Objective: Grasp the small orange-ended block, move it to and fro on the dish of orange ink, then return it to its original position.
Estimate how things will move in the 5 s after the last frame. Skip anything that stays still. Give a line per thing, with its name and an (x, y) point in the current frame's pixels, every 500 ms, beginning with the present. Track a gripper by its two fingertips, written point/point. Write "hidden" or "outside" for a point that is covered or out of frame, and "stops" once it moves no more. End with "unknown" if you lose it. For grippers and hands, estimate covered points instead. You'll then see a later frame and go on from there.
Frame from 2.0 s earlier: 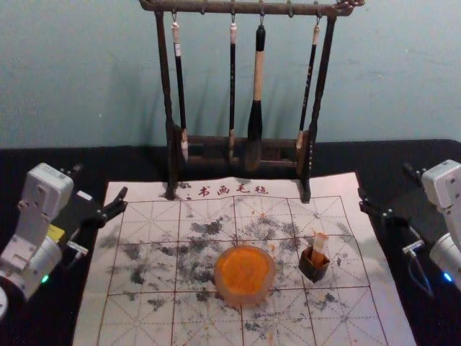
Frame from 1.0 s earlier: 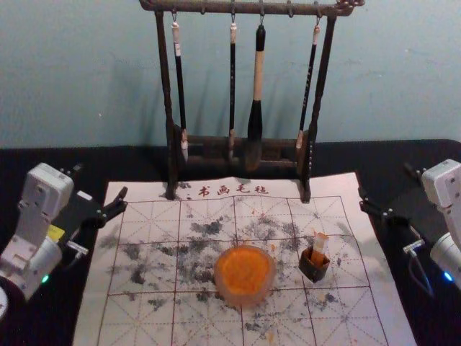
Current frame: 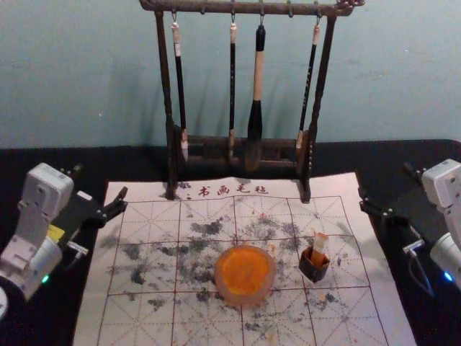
robot's right gripper: (363, 188)/(404, 165) (346, 191)/(386, 170) (323, 218)/(358, 200) (309, 243)/(342, 225) (306, 245)/(338, 229) (302, 244)/(334, 229) (301, 244)/(333, 229) (305, 241)/(329, 230) (313, 238)/(323, 234) (318, 237)/(321, 236) (317, 237)/(321, 235)

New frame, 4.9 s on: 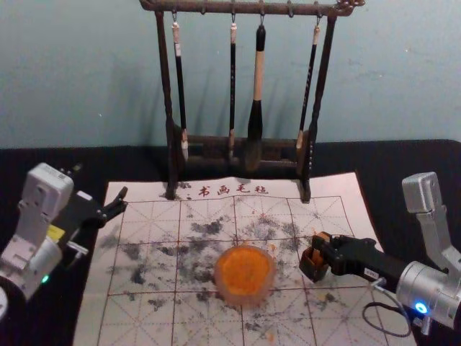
orange-ended ink block: (319, 252) (320, 243) (314, 219) (293, 208) (265, 223) (245, 246) (233, 263) (230, 260) (235, 251) (247, 249) (252, 263)
robot's right gripper: (317, 237)/(321, 236) (318, 231)/(321, 230) (316, 196)/(320, 194) (289, 193)/(293, 190) (260, 208)/(263, 204) (238, 238)/(241, 234) (227, 252)/(230, 247) (224, 247)/(227, 243) (229, 237)/(231, 233) (244, 233)/(247, 230) (252, 251)/(254, 247)

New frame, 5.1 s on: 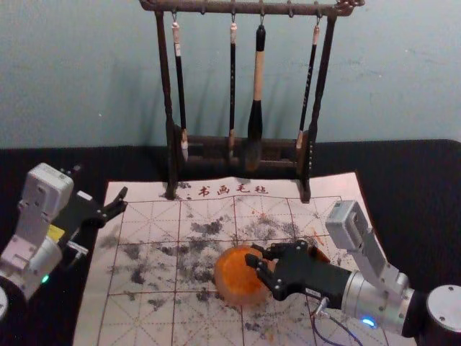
orange-ended ink block: (252, 266) (243, 264) (237, 259) (244, 250) (253, 254) (248, 268) (238, 269) (237, 259) (242, 261) stops
robot's right gripper: (249, 254)/(251, 250) (237, 257)/(240, 253) (232, 245)/(234, 241) (241, 234)/(244, 230) (253, 241)/(256, 237) (243, 257)/(245, 253) (230, 257)/(233, 253) (234, 241)/(236, 238) (247, 235)/(249, 232) (252, 243)/(254, 239) (236, 257)/(238, 253)

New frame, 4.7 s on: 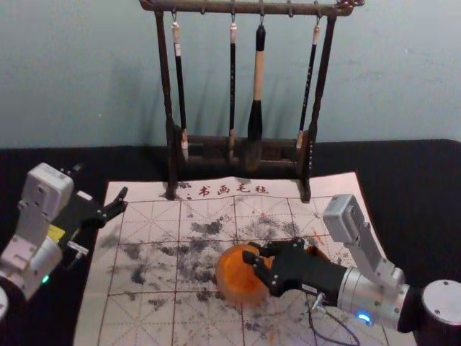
orange-ended ink block: (249, 263) (240, 261) (238, 255) (247, 248) (253, 252) (250, 262) (245, 266) (271, 257) (298, 247) (319, 241) (317, 249)
robot's right gripper: (246, 251)/(249, 247) (231, 256)/(234, 252) (231, 239)/(233, 236) (245, 230)/(248, 226) (256, 238)/(259, 235) (246, 251)/(249, 247) (234, 252)/(237, 248) (260, 226)/(263, 222) (303, 219)/(307, 215) (318, 226)/(321, 223) (315, 236)/(319, 232)

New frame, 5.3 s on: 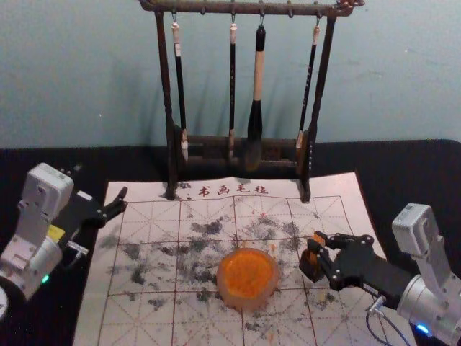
orange-ended ink block: (315, 253) (313, 258) (316, 258) (319, 259) (321, 259) stops
robot's right gripper: (313, 240)/(316, 236) (311, 245)/(315, 242) (312, 247)/(315, 244) (312, 247)/(316, 243) (304, 252)/(320, 236) (297, 259)/(327, 230) (297, 256)/(329, 224) (331, 207)/(371, 182) (365, 219)/(409, 202) (370, 223)/(414, 209) (369, 223)/(413, 208)

